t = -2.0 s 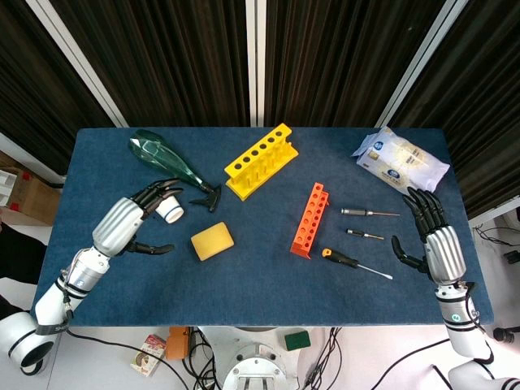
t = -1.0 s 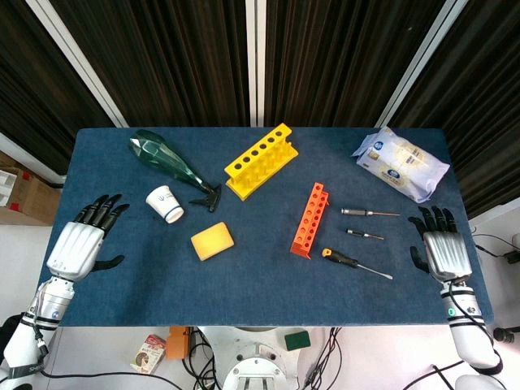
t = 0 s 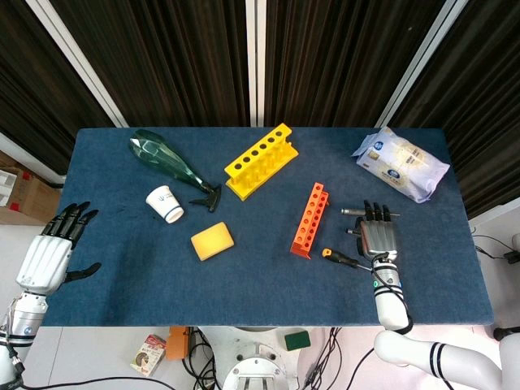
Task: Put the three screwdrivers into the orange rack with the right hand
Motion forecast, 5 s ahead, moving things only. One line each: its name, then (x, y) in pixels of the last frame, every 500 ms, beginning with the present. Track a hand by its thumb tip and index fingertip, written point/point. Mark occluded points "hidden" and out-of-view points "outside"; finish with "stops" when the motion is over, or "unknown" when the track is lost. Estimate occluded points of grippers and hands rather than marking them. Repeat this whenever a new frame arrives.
small black precision screwdriver: (362, 234) (362, 234) (361, 234) (361, 235) (356, 232) (341, 218) (324, 212) (312, 218) (309, 222) stops
right robot hand: (358, 238)/(358, 221) (357, 238)/(356, 223) (355, 237)/(354, 226) (354, 237)/(354, 229) (351, 233)/(350, 227) (338, 221)/(336, 214) (325, 215)/(322, 208) (313, 221)/(310, 214) (310, 226)/(307, 218) stops

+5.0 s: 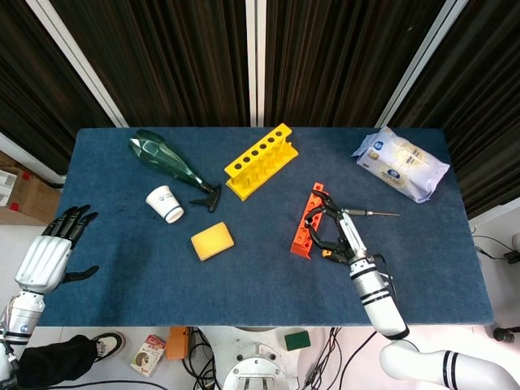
right robot hand: (310, 226)/(306, 219) (308, 225)/(305, 218) (307, 226)/(304, 218) (307, 230)/(304, 209) (326, 222)/(324, 192) (365, 223)/(371, 177) (376, 227)/(381, 192) (360, 221)/(363, 196) (353, 219)/(355, 200) (349, 218)/(351, 204) (350, 216)/(351, 207)

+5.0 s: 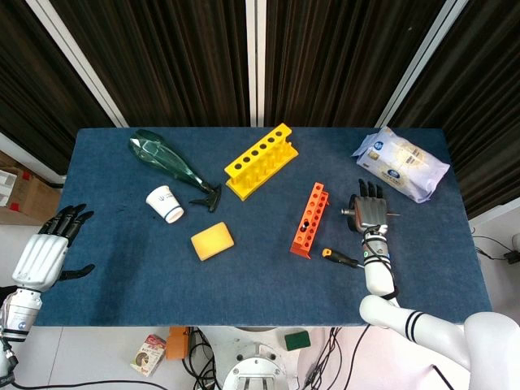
silver-handled screwdriver: (363, 213) (364, 214) (367, 210) (363, 197) (340, 195) (325, 200) (322, 197) (320, 196) stops
right robot hand: (350, 216)/(351, 207) (350, 216)/(352, 209) (357, 211)/(357, 204) (358, 198)/(359, 191) (340, 197)/(340, 187) (326, 202)/(327, 192) (323, 200)/(324, 188) (321, 198)/(322, 187) stops

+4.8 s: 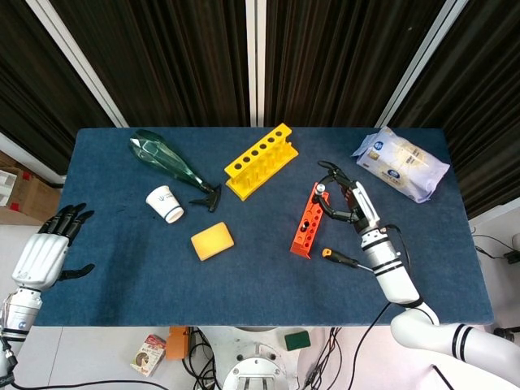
right robot hand: (318, 197)/(320, 185) (320, 200)/(322, 188) (320, 204)/(322, 193) (317, 207)/(319, 194) (316, 210)/(320, 189) (327, 212)/(336, 168) (344, 208)/(353, 162) (361, 231)/(362, 194) (356, 258)/(352, 228) (343, 265)/(340, 239) (338, 264)/(336, 245)

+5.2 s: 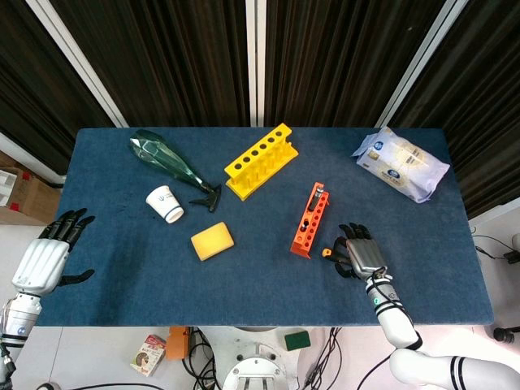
black and orange screwdriver: (348, 261) (347, 260) (355, 253) (371, 229) (377, 200) (362, 175) (344, 170) (334, 171) (333, 173) (332, 176) (330, 181)
left robot hand: (93, 271)/(94, 217) (94, 271)/(95, 218) (97, 272)/(98, 218) (102, 272)/(105, 219) (103, 271)/(106, 218) (102, 269)/(104, 216) (97, 268)/(99, 215) stops
right robot hand: (336, 263)/(335, 247) (336, 262)/(334, 249) (348, 254)/(347, 241) (370, 233)/(370, 218) (378, 205)/(377, 191) (364, 180)/(364, 164) (345, 175)/(344, 159) (335, 175)/(335, 159) (334, 176)/(333, 161) (333, 180)/(332, 165) (331, 185)/(330, 171)

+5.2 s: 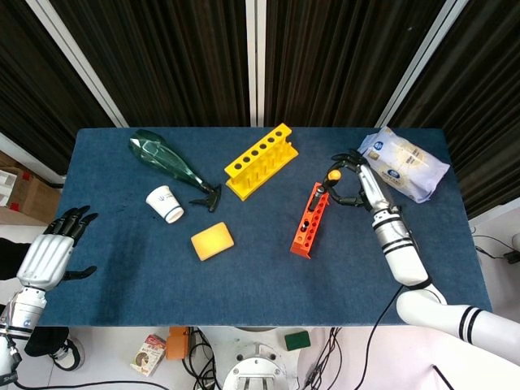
black and orange screwdriver: (328, 184) (327, 186) (325, 188) (325, 188) (322, 188) (318, 188) (318, 188) (318, 188) hidden hidden hidden
right robot hand: (329, 188)/(328, 174) (328, 190)/(327, 176) (327, 191)/(325, 177) (327, 192)/(325, 177) (327, 193)/(325, 170) (326, 193)/(327, 155) (329, 196)/(322, 160) (327, 195)/(310, 171) (325, 198)/(307, 177) stops

